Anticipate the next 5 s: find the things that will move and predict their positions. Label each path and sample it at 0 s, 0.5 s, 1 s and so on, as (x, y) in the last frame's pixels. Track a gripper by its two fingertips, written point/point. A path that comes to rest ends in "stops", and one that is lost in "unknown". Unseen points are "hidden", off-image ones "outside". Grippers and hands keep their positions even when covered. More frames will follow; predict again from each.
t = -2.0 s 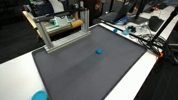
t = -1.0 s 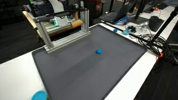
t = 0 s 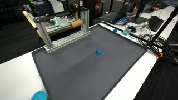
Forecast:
gripper: outside outside (70, 1)/outside (68, 3)/(79, 3) (69, 3)/(80, 3) (68, 6)/(79, 4) (69, 6)/(79, 5) (70, 4)/(80, 3) (71, 4)/(81, 3) stops

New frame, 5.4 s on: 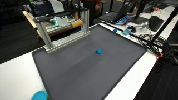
gripper: (72, 5)/(81, 3) (72, 4)/(82, 3) (71, 7)/(81, 6) (70, 8)/(79, 7) (70, 8)/(77, 7) (72, 7)/(78, 6) (73, 7)/(78, 7) (73, 7)/(78, 7) (73, 7)/(78, 7) (72, 7)/(79, 7) (71, 7)/(80, 6)

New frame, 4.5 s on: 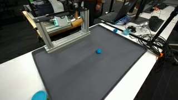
gripper: (72, 7)/(79, 7) (71, 7)/(80, 5) (70, 4)/(79, 2) (69, 2)/outside outside (70, 1)/outside (71, 5)/(82, 3) (72, 7)/(82, 5) (71, 7)/(80, 5) stops

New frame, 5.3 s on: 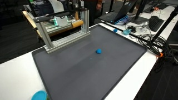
wooden dough roller: (77, 21) (77, 21) (78, 21) (84, 24) (91, 30) (96, 37) (99, 38) (101, 42) (101, 45) (99, 46) (99, 45)
gripper: (73, 7)/(79, 6) (73, 8)/(78, 6) (73, 8)/(77, 6) (81, 7)/(86, 6) (90, 17)/(95, 17) (95, 24)/(100, 23) (98, 26)/(103, 24) (100, 30)/(105, 28) (99, 34)/(104, 32) (98, 34)/(103, 33) (97, 34)/(102, 33)

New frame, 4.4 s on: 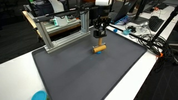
wooden dough roller: (100, 46) (99, 45) (98, 45) (98, 46) (98, 46) (99, 46) (99, 46) (100, 47) (101, 48) (102, 50) (103, 52)
gripper: (98, 34)/(103, 33) (97, 34)/(102, 33) (97, 34)/(102, 33) (97, 35)/(102, 34) (97, 35)/(102, 34) (97, 36)/(102, 34) (98, 36)/(103, 35) (99, 36)/(104, 35) (100, 36)/(105, 35) (100, 37)/(105, 36) (100, 41)/(106, 40)

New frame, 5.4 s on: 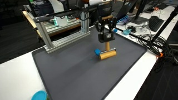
wooden dough roller: (108, 51) (114, 30) (106, 30) (107, 31) (107, 34) (100, 41) (100, 43) (97, 43) (96, 44) (98, 45) (98, 47)
gripper: (104, 38)/(110, 36) (111, 11)/(117, 9) (106, 14)/(109, 12) (107, 17)/(109, 15) (109, 17)/(108, 15) (102, 29)/(100, 26) (103, 31)/(100, 28) (97, 31)/(94, 28) (97, 33)/(94, 30) (100, 34)/(96, 31) (100, 36)/(96, 33)

